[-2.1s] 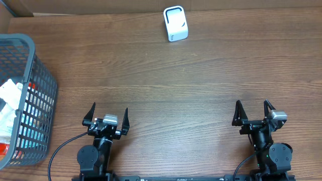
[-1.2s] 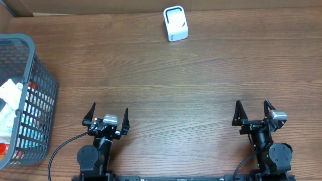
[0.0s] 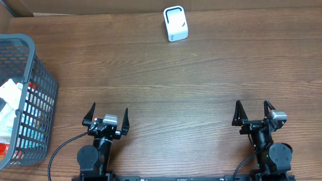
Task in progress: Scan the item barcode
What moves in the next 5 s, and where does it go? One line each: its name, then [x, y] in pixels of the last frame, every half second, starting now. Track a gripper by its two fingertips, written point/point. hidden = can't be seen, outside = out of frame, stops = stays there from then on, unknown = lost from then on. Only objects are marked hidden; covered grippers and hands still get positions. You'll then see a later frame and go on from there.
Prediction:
robot's left gripper: [95, 104]/[123, 109] [95, 104]/[123, 109] [100, 104]/[127, 109] [93, 87]/[123, 93] [89, 57]/[120, 61] [10, 57]/[29, 35] outside outside/[5, 101] [21, 120]/[33, 100] [29, 112]/[29, 112] [0, 95]/[0, 95]
robot's right gripper: [238, 102]/[264, 101] [236, 103]/[263, 101] [231, 105]/[257, 101] [234, 105]/[262, 98] [229, 98]/[255, 95] [219, 95]/[243, 92] stops

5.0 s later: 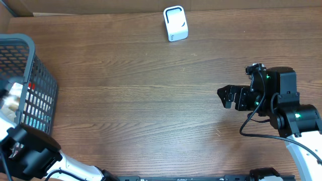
white tube with gold cap: [4, 98] [21, 59] [95, 41] [151, 80] [152, 94] stops
robot's left gripper: [4, 98]/[4, 98] [0, 49]/[0, 49] [108, 62]/[108, 62] [151, 91]/[151, 91] [139, 103]/[158, 99] [64, 48]/[89, 32] outside [15, 144]/[18, 120] [30, 151]/[34, 129] [34, 141]/[39, 122] [36, 132]/[36, 132]

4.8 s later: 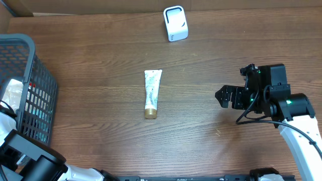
small teal packet: hidden [10, 107] [6, 58] [117, 72] [134, 98] [130, 99] stops
cream plastic pouch: [16, 109] [18, 111] [18, 114] [18, 114] [18, 114] [18, 114] [18, 114] [18, 114] [18, 114] [18, 114] [12, 85]
robot's left gripper: [35, 132]/[35, 132] [9, 118]/[9, 118] outside [103, 70]/[103, 70] [120, 103]/[131, 98] [97, 57]/[121, 46] outside/[2, 71] [4, 137]/[9, 108] [21, 145]/[26, 119] [30, 149]/[35, 125] [32, 134]/[32, 134]

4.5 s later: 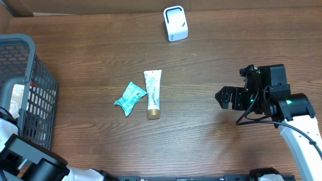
cream plastic pouch: [18, 114] [12, 85] [7, 56] [18, 31] [118, 51] [179, 85] [189, 97] stops
robot's left gripper: [30, 149]/[35, 125] [32, 134]/[32, 134] [5, 105]/[6, 104] outside [118, 59]/[118, 59] [165, 96]/[168, 95] [149, 82]/[173, 79] [9, 69]/[34, 44] outside outside/[8, 96] [6, 120]/[29, 107]

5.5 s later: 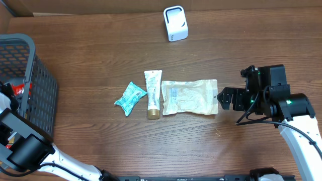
cream plastic pouch: [190, 97] [190, 97] [190, 97] [190, 97] [190, 97] [195, 93] [206, 91] [208, 90] [208, 90] [208, 90] [205, 91]
red and tan spaghetti pack: [15, 123] [11, 123] [11, 96] [10, 68] [13, 44] [122, 100] [151, 115] stops
grey plastic basket: [23, 100] [23, 100] [24, 97] [26, 94] stops
robot's left gripper: [8, 119]/[30, 108] [18, 113]/[19, 113] [20, 98]/[20, 98] outside outside [60, 41]/[60, 41] [97, 39]/[100, 38] [75, 30]/[105, 24] [68, 37]/[101, 31] stops
robot's right gripper: [219, 101]/[244, 101] [219, 101]/[244, 101] [219, 101]/[243, 101] [219, 101]/[243, 101] [219, 101]/[243, 100] [219, 101]/[243, 101] [219, 101]/[243, 101] [208, 102]/[230, 99] [178, 107]/[197, 103] [212, 86]/[232, 91] [214, 93]/[229, 97]

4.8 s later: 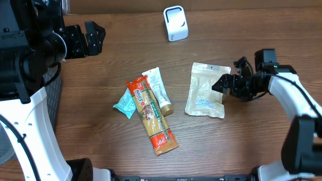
cream plastic pouch: [208, 90] [200, 92] [195, 95] [194, 100] [193, 105] [191, 106] [191, 106] [191, 106] [192, 105] [198, 99] [200, 95]
robot's right gripper: [213, 91]/[230, 95] [209, 91]/[223, 93] [195, 94]/[196, 95] [205, 93]/[205, 93] [192, 102]/[195, 101] [172, 109]/[188, 103] [189, 102]/[211, 100] [165, 120]/[184, 114] [163, 128]/[182, 123] [187, 123]/[208, 119] [213, 94]/[233, 99]

